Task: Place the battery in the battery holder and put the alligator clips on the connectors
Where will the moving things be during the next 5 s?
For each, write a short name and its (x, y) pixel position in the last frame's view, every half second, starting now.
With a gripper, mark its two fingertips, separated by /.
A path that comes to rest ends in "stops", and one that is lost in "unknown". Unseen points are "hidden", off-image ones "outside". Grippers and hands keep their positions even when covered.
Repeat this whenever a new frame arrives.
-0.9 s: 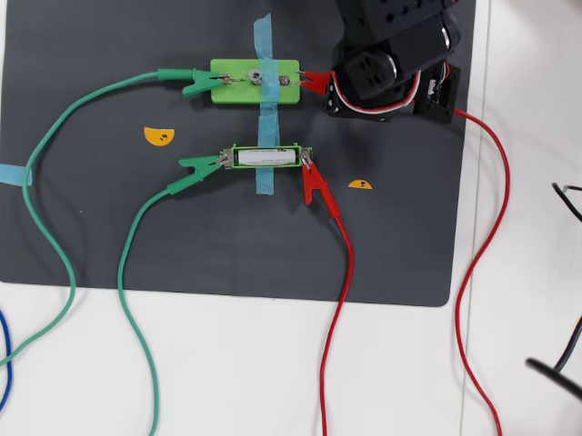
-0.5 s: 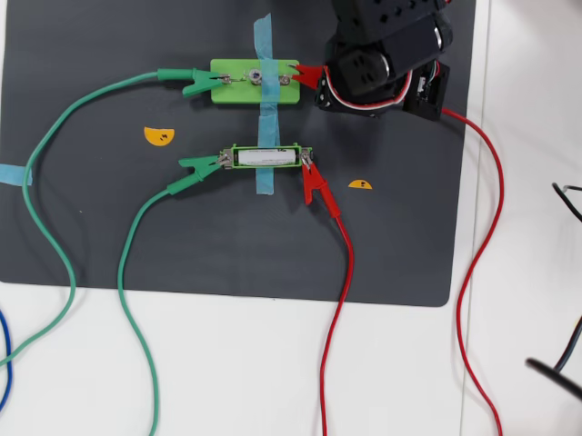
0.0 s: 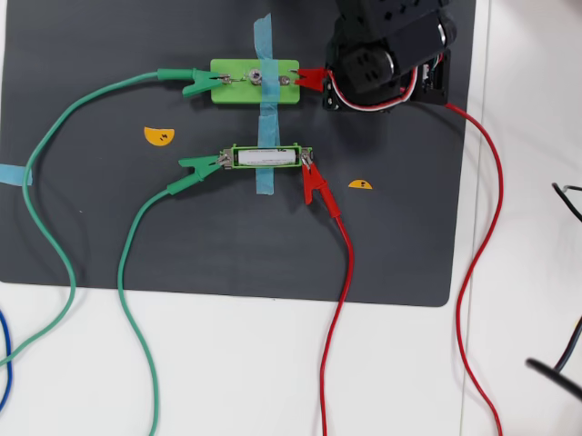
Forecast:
black robot gripper: (332, 90)/(334, 73) (333, 90)/(334, 73) (333, 89)/(334, 72) (333, 88)/(334, 71) (334, 88)/(335, 70) (334, 89)/(335, 72) (335, 91)/(336, 74) (332, 91)/(333, 73) (328, 93)/(329, 73) (337, 97)/(335, 66) (366, 102)/(357, 50)

